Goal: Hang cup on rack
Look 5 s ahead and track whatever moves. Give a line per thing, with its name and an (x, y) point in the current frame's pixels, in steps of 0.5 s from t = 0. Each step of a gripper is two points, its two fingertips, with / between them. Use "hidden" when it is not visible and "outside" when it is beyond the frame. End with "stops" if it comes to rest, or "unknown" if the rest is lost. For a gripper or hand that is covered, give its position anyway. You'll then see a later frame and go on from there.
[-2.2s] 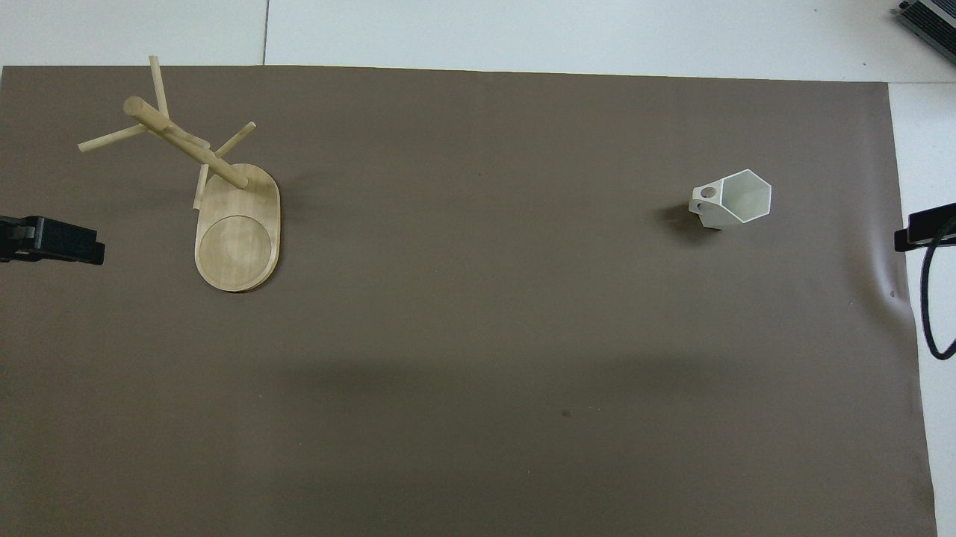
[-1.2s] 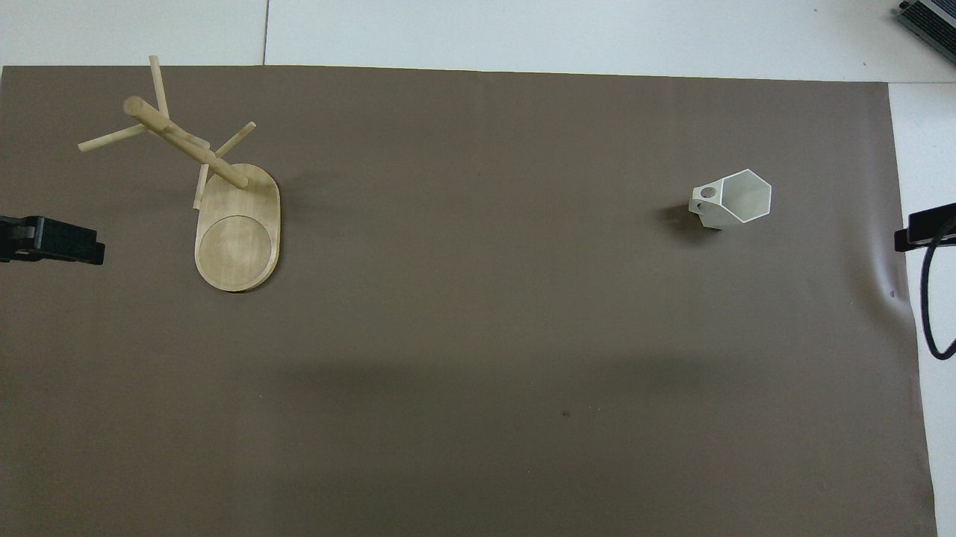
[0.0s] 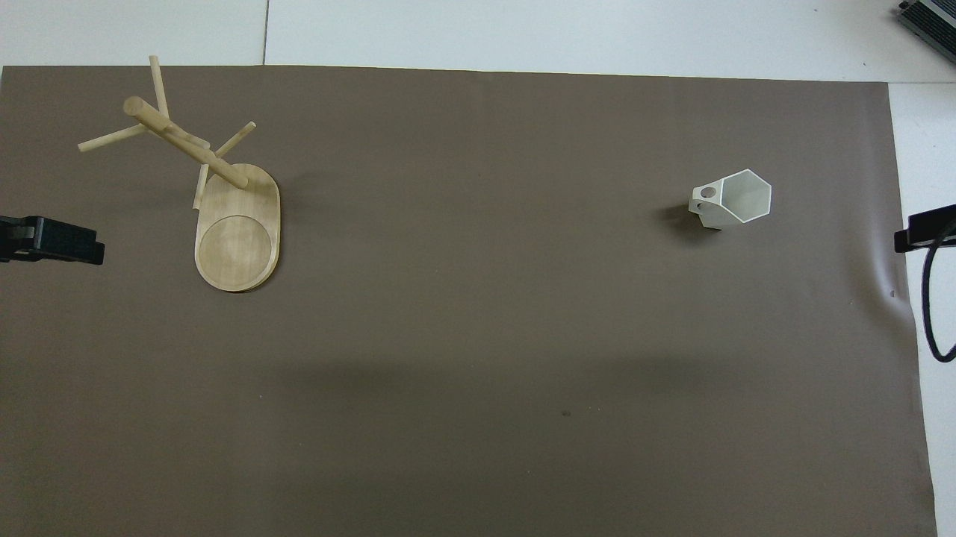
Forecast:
white hexagonal cup: (732, 200) (732, 200) (732, 200) (732, 200) (732, 200) (732, 200) (732, 200) (734, 200) (736, 200) (718, 204) (650, 197)
robot's right gripper: outside/(903, 243) outside/(903, 243) outside/(903, 243) outside/(885, 235) (860, 225)/(796, 221) (817, 208)/(761, 205) (802, 205)/(747, 202) (780, 204)/(748, 202) (759, 199)/(757, 199) (748, 207)/(745, 207) (683, 198)/(681, 197)

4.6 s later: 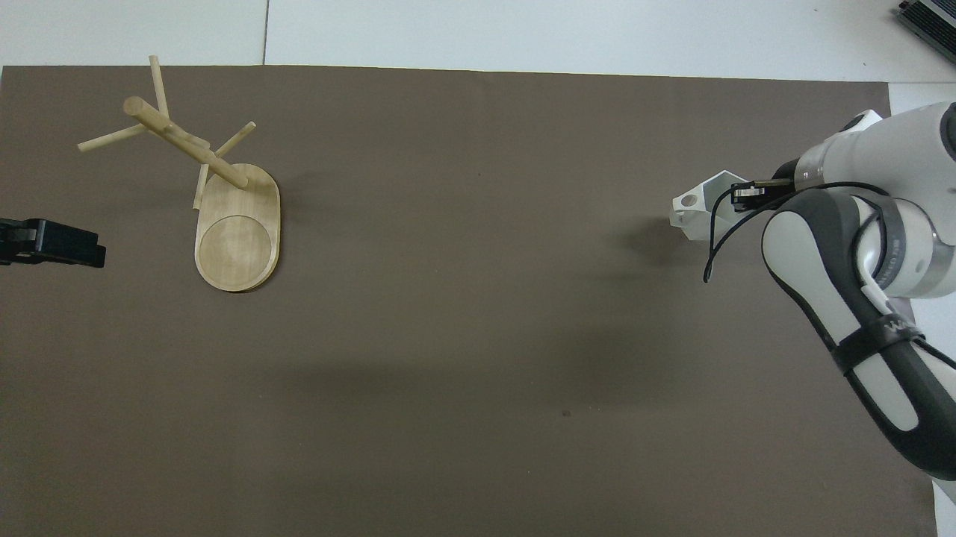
white hexagonal cup: (713, 206) (631, 194) (496, 176) (380, 174) (327, 198) (321, 203) (321, 203) (321, 203) (318, 206) (314, 210) (310, 212)
robot's left gripper: (94, 255)/(5, 254) (94, 262)/(6, 263) (143, 246)/(65, 283) (186, 218)/(139, 290) (232, 204)/(216, 285) (250, 173)/(250, 247) (265, 174)/(265, 248) (278, 183)/(277, 258) (294, 191)/(292, 266) (297, 194)/(296, 260) (295, 196)/(295, 253)
robot's right gripper: (739, 205)/(736, 205) (651, 197)/(650, 197) (520, 185)/(518, 184) (405, 189)/(403, 187) (360, 215)/(357, 214) (358, 216)/(356, 215) (358, 217)/(356, 215) (358, 217)/(356, 215) (357, 218)/(354, 217) stops

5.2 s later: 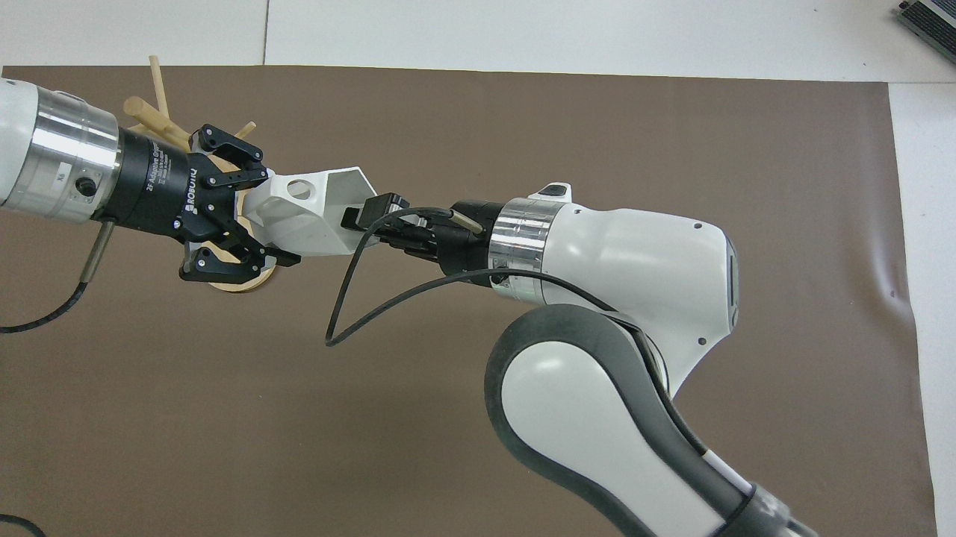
white hexagonal cup: (309, 212) (297, 188) (284, 169) (269, 166) (252, 166) (248, 164) (245, 164) (236, 161) (226, 161) (214, 159) (209, 159)
robot's left gripper: (293, 198)/(293, 255) (276, 183)/(286, 237) (261, 173)/(284, 216) (246, 182)/(276, 211) (233, 187)/(265, 209) (230, 188)/(264, 204) (229, 189)/(264, 202) (220, 188)/(255, 200) (210, 189)/(246, 198) (197, 190)/(233, 195) (196, 191)/(232, 194)
robot's right gripper: (359, 225)/(347, 218) (388, 237)/(338, 204) (404, 236)/(354, 206) (496, 201)/(442, 188) (608, 204)/(548, 212) (746, 209)/(687, 220) (803, 238)/(740, 241) (846, 241)/(775, 240) (881, 247)/(805, 245) (920, 250)/(843, 243) (930, 252)/(853, 243)

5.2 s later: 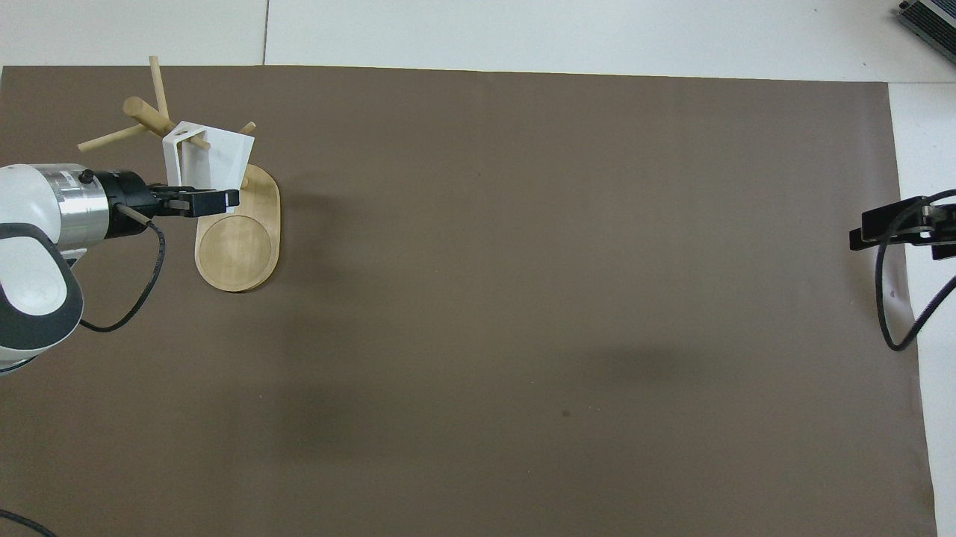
robot's left gripper: (196, 192)/(233, 195) (196, 192)/(232, 196) (176, 191)/(225, 197) (167, 195)/(218, 215) (160, 200)/(196, 251) (153, 211)/(157, 281) (141, 203)/(115, 271) (120, 211)/(58, 256) (75, 237)/outside (74, 247)/outside (72, 260)/outside
robot's right gripper: (934, 250)/(857, 241) (952, 248)/(875, 238) outside/(884, 239) (950, 248)/(873, 240) stops

